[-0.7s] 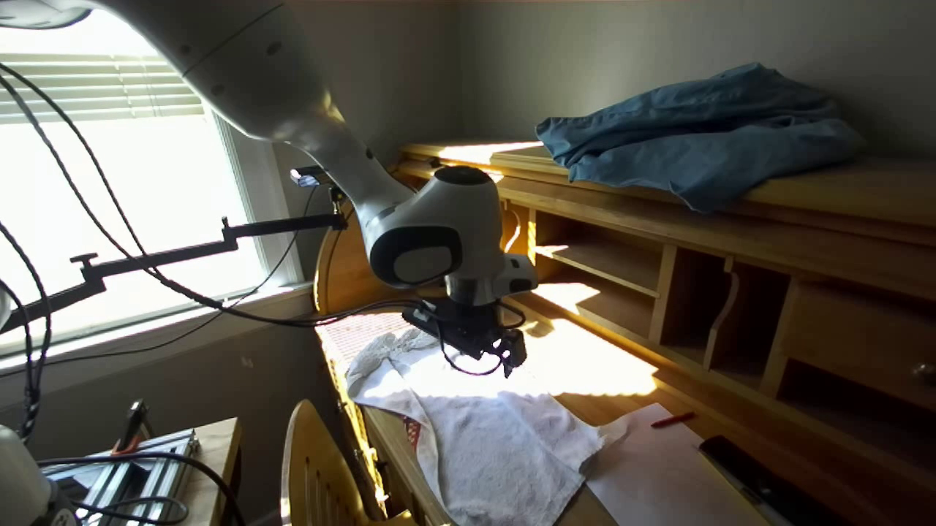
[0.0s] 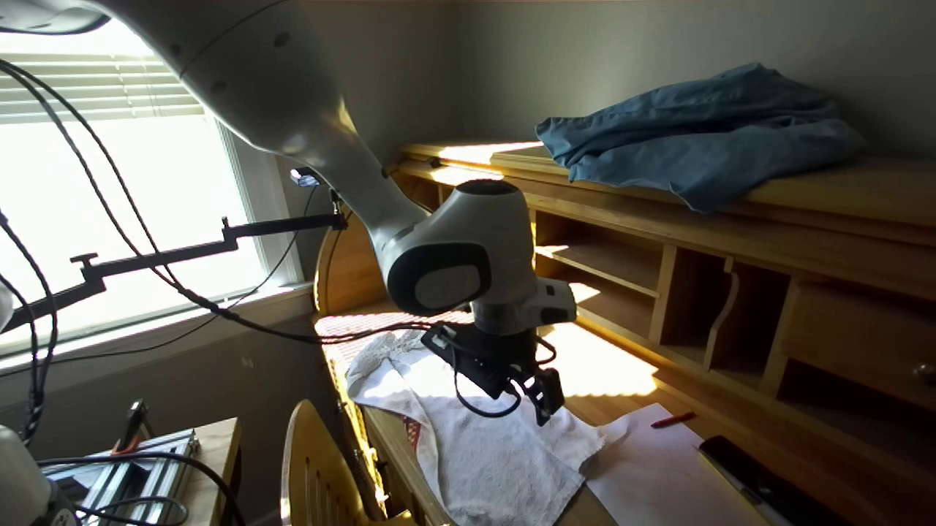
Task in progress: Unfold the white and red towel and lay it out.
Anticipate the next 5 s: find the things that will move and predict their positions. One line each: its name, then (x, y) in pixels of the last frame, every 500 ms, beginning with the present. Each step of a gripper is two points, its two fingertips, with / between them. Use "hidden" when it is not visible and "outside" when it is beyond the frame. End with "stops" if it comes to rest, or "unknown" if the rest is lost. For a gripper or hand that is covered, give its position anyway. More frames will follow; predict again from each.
gripper: (542, 421)/(501, 391) (544, 423)/(502, 393) (583, 445)/(534, 414) (601, 431)/(548, 406) (608, 437)/(554, 414) (608, 444)/(567, 427) (597, 446)/(585, 441) (611, 444)/(611, 444) (637, 429)/(637, 429) (637, 402)/(636, 401) (624, 415)/(599, 403)

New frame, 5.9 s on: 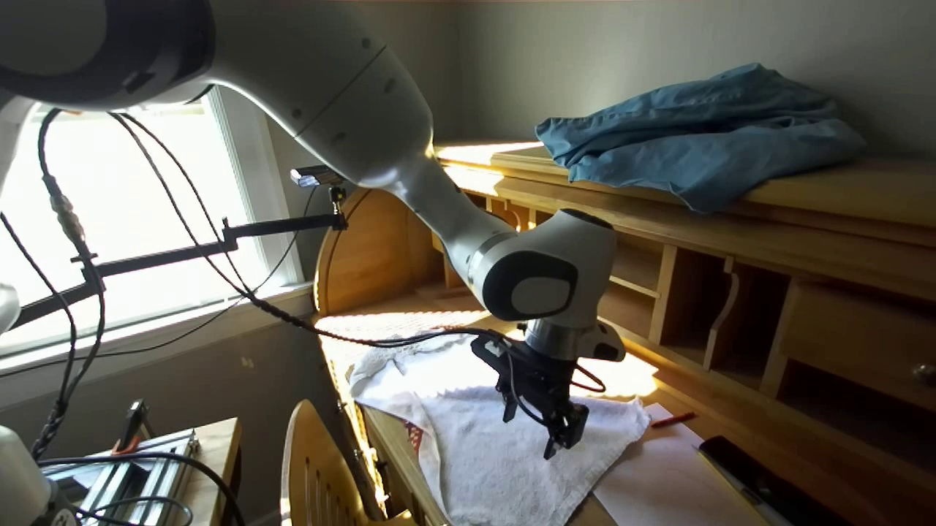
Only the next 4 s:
white and red towel: (496, 419) (496, 419) (497, 420) (505, 429) (510, 435) stops
gripper: (550, 456)/(511, 421) (500, 484)/(484, 466) (500, 507)/(499, 506) (522, 525)/(521, 524) outside outside (525, 454)/(495, 426) (524, 408)/(482, 378) (520, 387)/(477, 361)

